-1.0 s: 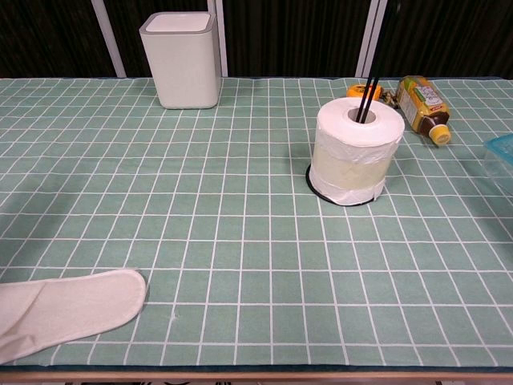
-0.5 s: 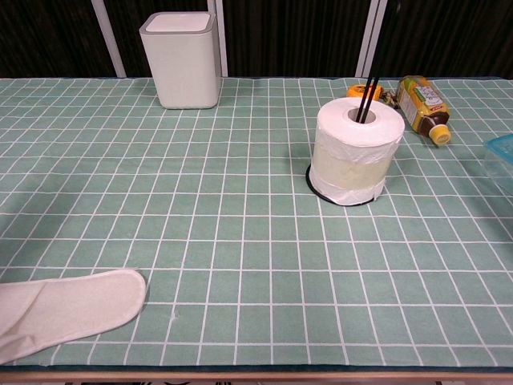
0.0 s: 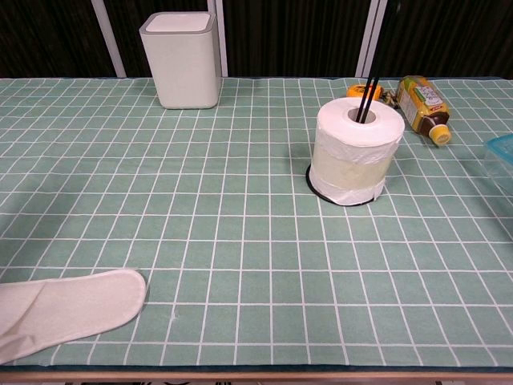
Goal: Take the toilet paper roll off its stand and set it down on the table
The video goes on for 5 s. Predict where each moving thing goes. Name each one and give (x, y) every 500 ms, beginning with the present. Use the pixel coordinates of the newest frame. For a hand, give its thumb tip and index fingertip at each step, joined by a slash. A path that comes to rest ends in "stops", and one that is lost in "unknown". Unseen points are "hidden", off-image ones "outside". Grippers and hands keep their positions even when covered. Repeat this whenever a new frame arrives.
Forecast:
white toilet paper roll: (355, 150) (355, 150) (355, 150) (355, 150) (354, 150) (344, 148) (345, 136) (377, 34) hidden hidden (496, 118)
black wire roll stand: (358, 125) (358, 125) (358, 125) (358, 125) (358, 125) (350, 123) (348, 121) (347, 118) stops
black five-fingered robot hand: outside outside (436, 176)/(436, 111) (385, 170)/(397, 111) (354, 171)/(374, 122) (337, 164)/(362, 119) (339, 145)/(367, 103) (381, 26)/(405, 17) outside outside outside

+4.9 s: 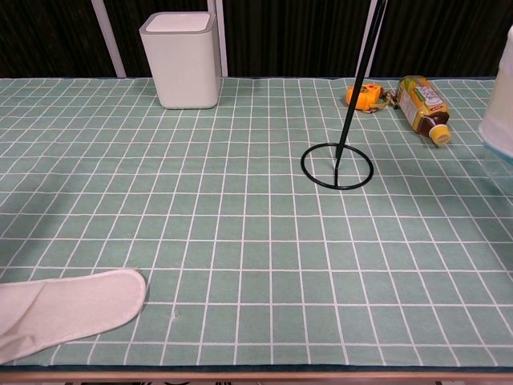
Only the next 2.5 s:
white toilet paper roll: (511, 98) (433, 197) (377, 215) (376, 212) (387, 225) (387, 225)
black five-fingered robot hand: outside (428, 241)/(449, 163) (379, 231)/(385, 152) (391, 213)/(389, 135) outside outside

